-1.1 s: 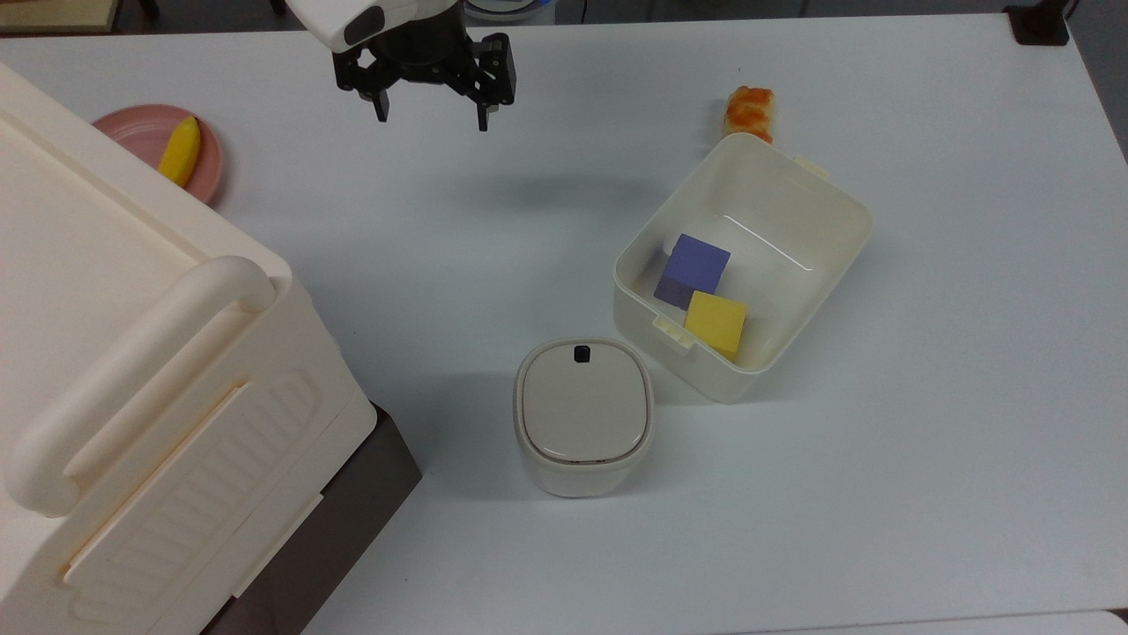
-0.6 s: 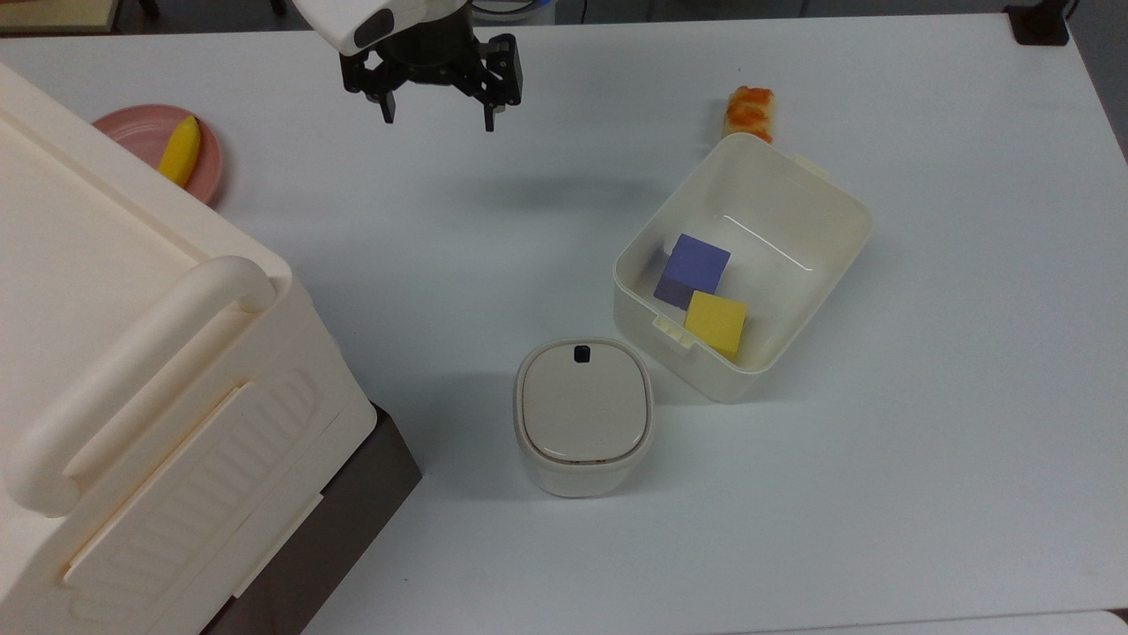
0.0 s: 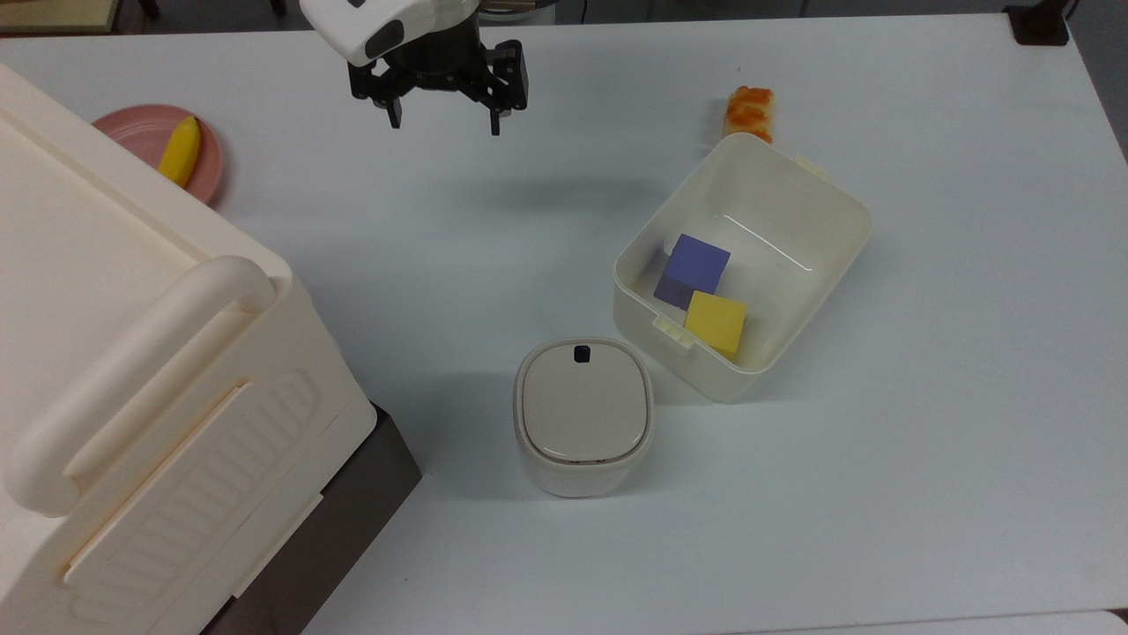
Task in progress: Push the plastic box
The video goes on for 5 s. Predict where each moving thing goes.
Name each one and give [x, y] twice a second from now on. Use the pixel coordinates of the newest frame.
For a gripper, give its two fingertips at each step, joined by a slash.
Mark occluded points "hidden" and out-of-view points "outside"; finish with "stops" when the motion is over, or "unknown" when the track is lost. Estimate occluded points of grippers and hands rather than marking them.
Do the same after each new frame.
cream plastic box: [742, 266] [742, 266] [742, 266] [742, 266] [742, 266] [742, 266] [747, 270] [754, 277] [769, 286] [782, 293] [784, 295]
blue cube: [693, 272] [693, 272] [693, 272] [693, 272] [693, 272] [693, 272] [697, 276] [703, 284] [718, 291] [730, 295] [731, 296]
yellow cube: [714, 328] [714, 328] [714, 328] [714, 328] [714, 328] [714, 328] [720, 332] [729, 339] [743, 348] [753, 354] [754, 355]
gripper: [399, 123]/[490, 129] [427, 134]/[465, 136] [446, 135]/[447, 135] [494, 134]/[495, 133] [579, 148]/[580, 147] [609, 194]/[610, 194] [618, 228]/[619, 227] [635, 251]/[635, 250] [642, 261]/[642, 261] [664, 264]/[665, 263] [575, 180]/[576, 179]

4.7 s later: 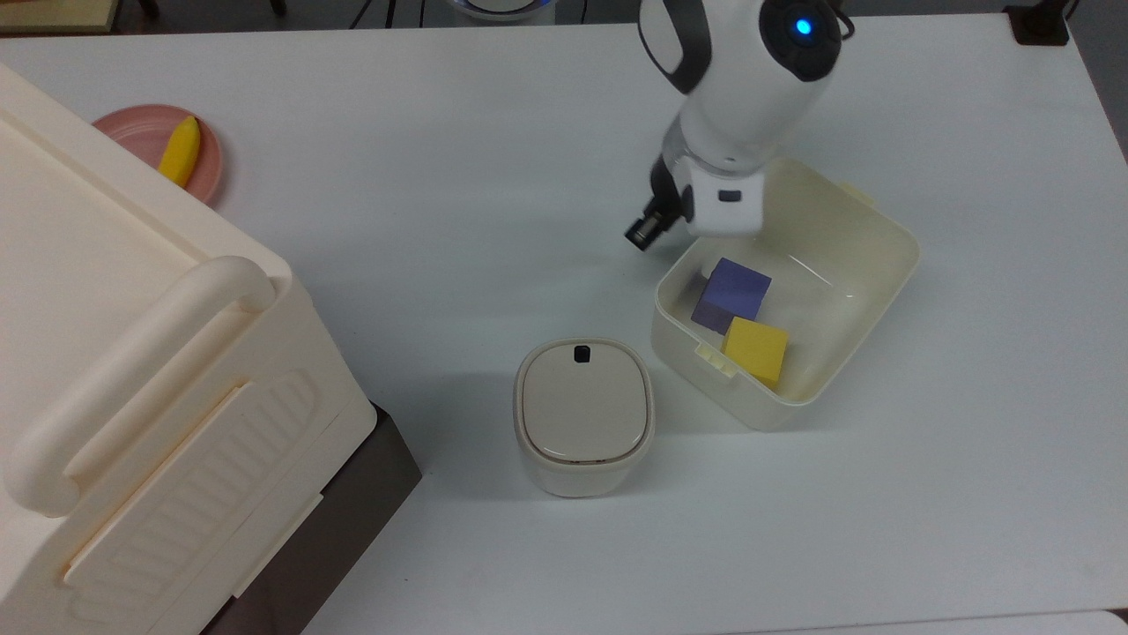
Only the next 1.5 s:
gripper: [641, 244]/[642, 243] [539, 150]/[540, 149] [483, 158]/[484, 158] [455, 163]/[508, 170]

